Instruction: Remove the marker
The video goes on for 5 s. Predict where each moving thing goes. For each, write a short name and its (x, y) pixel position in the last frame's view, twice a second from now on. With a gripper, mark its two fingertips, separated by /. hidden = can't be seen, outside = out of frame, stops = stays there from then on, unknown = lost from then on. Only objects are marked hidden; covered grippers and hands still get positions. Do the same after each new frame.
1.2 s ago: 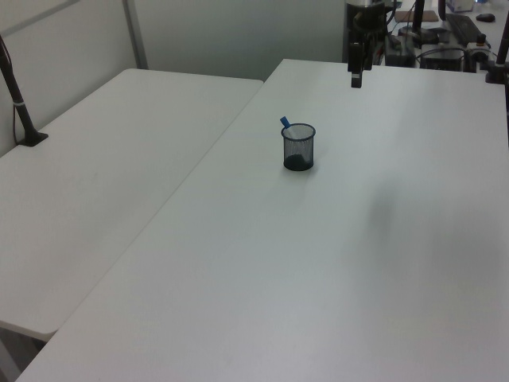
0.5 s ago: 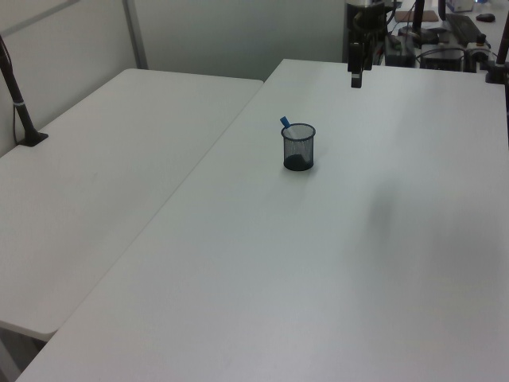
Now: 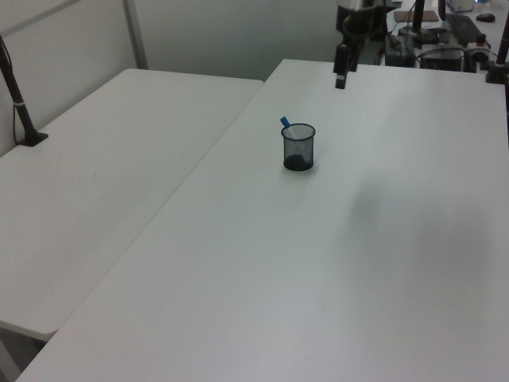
white marker with blue cap: (295, 142) (295, 142) (295, 142) (295, 142) (294, 142) (290, 130) (291, 102) (302, 114) (308, 156) (306, 182) (303, 201)
gripper: (352, 72)/(341, 87) (324, 87)/(312, 102) (299, 103)/(285, 117) (287, 118)/(278, 127) (282, 120)/(279, 124) (279, 113)/(276, 116) (281, 75)/(277, 76) (290, 83)/(286, 86) (290, 133)/(287, 136) (291, 166)/(286, 171) (294, 145)/(277, 164)

